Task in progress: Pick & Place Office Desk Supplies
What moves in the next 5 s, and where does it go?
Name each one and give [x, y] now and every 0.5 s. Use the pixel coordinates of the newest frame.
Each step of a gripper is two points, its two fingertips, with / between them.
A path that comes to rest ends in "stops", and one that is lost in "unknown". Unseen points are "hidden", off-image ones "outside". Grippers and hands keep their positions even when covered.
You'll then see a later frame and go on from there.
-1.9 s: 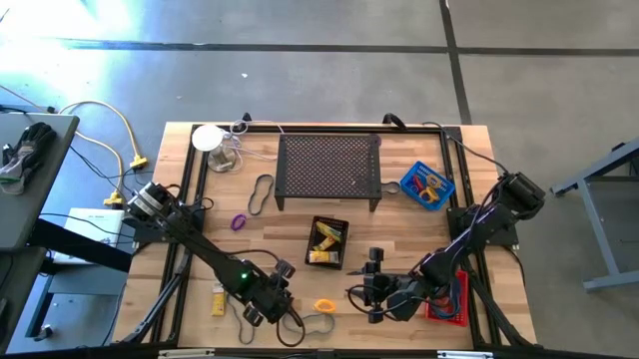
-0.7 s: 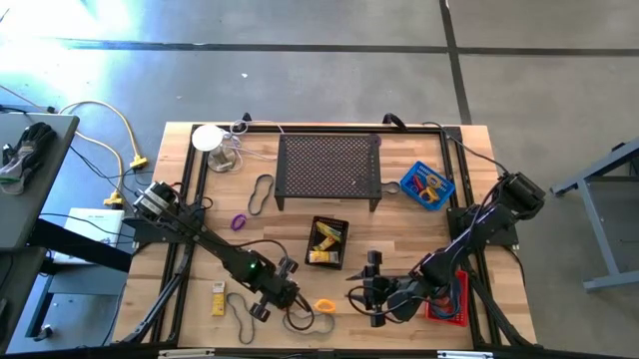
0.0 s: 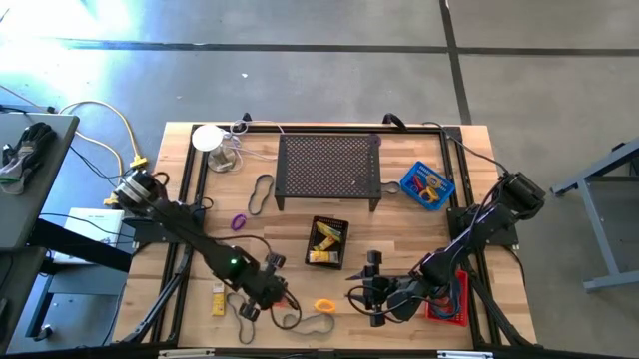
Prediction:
red hair tie: [281, 302] [305, 288] [316, 291] [317, 286] [318, 283] [318, 281] [318, 280] [318, 280] [342, 280] [382, 260] [411, 210]
robot's left gripper: [277, 294]/[277, 294] [301, 283]/[301, 283] [314, 282]/[314, 282] [316, 277]/[316, 277] [315, 276]/[315, 277] [315, 276]/[315, 276] [314, 277]/[314, 278] [314, 277]/[314, 278] [316, 275]/[315, 285] [321, 277]/[319, 288] [322, 274]/[321, 285]
robot's right gripper: [347, 294]/[347, 281] [346, 292]/[346, 278] [333, 281]/[335, 268] [325, 278]/[327, 266] [322, 277]/[323, 264] [319, 280]/[320, 268] [318, 287]/[317, 279] [318, 282]/[318, 281] [334, 285]/[334, 285] [383, 266]/[383, 265] [418, 209]/[418, 208]

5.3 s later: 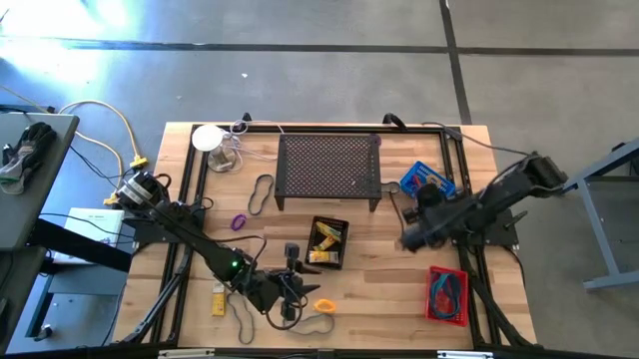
robot's left gripper: [321, 275]/[320, 286] [319, 278]/[318, 289] [316, 278]/[315, 290] [311, 290]/[310, 301] [312, 289]/[310, 301] [314, 288]/[312, 300] [322, 255]/[321, 265] [328, 224]/[328, 235] [328, 216]/[328, 226] stops
robot's right gripper: [430, 191]/[430, 191] [427, 182]/[429, 181] [419, 178]/[429, 173] [387, 211]/[390, 203] [390, 194]/[394, 186] [393, 172]/[398, 166] [394, 166]/[398, 160] [395, 173]/[396, 166] [387, 180]/[388, 173] stops

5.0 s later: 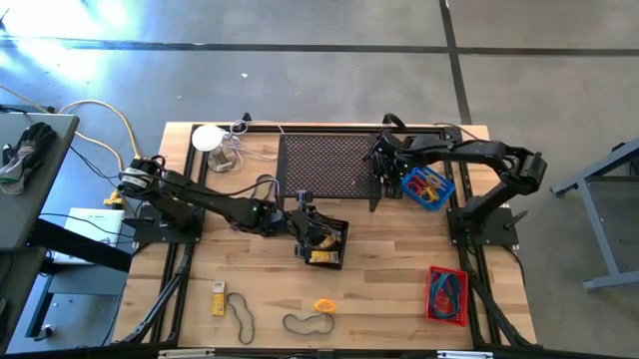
robot's right gripper: [388, 182]/[388, 175] [398, 173]/[399, 168] [395, 164]/[398, 159] [393, 174]/[395, 168] [398, 182]/[399, 177] [398, 186]/[399, 180] [394, 184]/[396, 178] [394, 183]/[396, 177] [401, 189]/[403, 184] [396, 194]/[396, 189] [391, 197]/[390, 191]

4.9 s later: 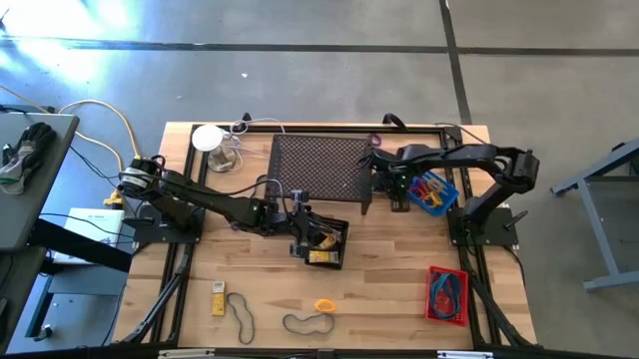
blue and grey elastic band: hidden hidden hidden hidden hidden hidden [388, 295] [396, 314] [424, 318] [438, 296] [441, 301]
robot's left gripper: [321, 217]/[320, 227] [320, 217]/[319, 227] [320, 217]/[319, 227] [321, 218]/[321, 227] [321, 227]/[320, 237] [321, 242]/[319, 252] [313, 262]/[309, 271] [313, 265]/[308, 274] stops
robot's right gripper: [393, 197]/[393, 191] [390, 196]/[390, 190] [394, 187]/[394, 187] [398, 171]/[398, 171] [402, 153]/[402, 153] [385, 208]/[385, 208] [392, 281]/[392, 281] [407, 308]/[407, 308] [434, 313]/[434, 312] [445, 311]/[445, 311] [453, 310]/[453, 310]

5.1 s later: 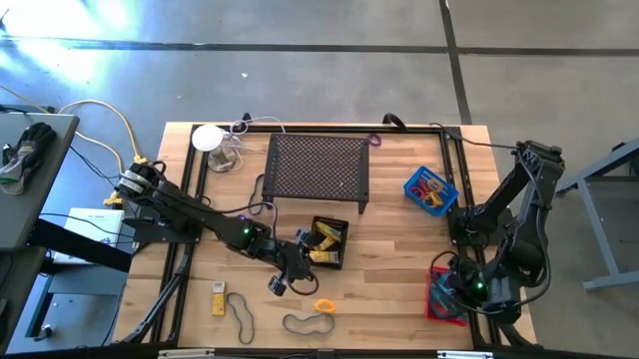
robot's left gripper: [316, 265]/[311, 274] [310, 263]/[305, 271] [311, 265]/[305, 274] [308, 272]/[302, 280] [307, 271]/[301, 280] [311, 271]/[305, 280] [303, 259]/[298, 268] [280, 275]/[274, 284] [252, 265]/[247, 275] [248, 230]/[249, 239] [242, 220]/[246, 227]
robot's right gripper: [454, 309]/[454, 309] [472, 304]/[472, 304] [466, 320]/[466, 320] [453, 299]/[453, 299] [445, 303]/[446, 303] [442, 302]/[449, 298] [447, 298]/[456, 295] [396, 290]/[399, 282] [357, 294]/[359, 283] [342, 288]/[344, 279] [339, 289]/[341, 279]

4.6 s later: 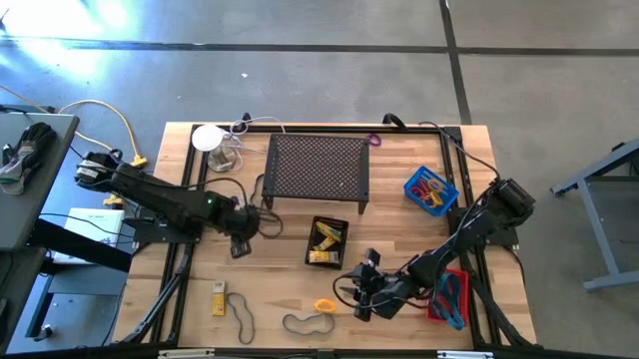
purple hair tie: hidden hidden hidden hidden hidden hidden [283, 282] [289, 282] [293, 281] [293, 280] [296, 274]
robot's left gripper: [247, 228]/[249, 236] [240, 220]/[244, 227] [236, 218]/[241, 224] [236, 219]/[241, 226] [238, 224]/[240, 226] [243, 243]/[243, 243] [270, 283]/[270, 283] [285, 292]/[285, 293] [287, 288]/[287, 288] [288, 287]/[287, 287] [291, 279]/[290, 280]
robot's right gripper: [341, 287]/[343, 278] [339, 289]/[341, 279] [339, 289]/[341, 280] [339, 289]/[341, 280] [339, 290]/[340, 280] [338, 290]/[340, 280] [328, 294]/[328, 283] [312, 281]/[311, 270] [310, 290]/[308, 273] [304, 285]/[300, 267] [302, 281]/[298, 264]

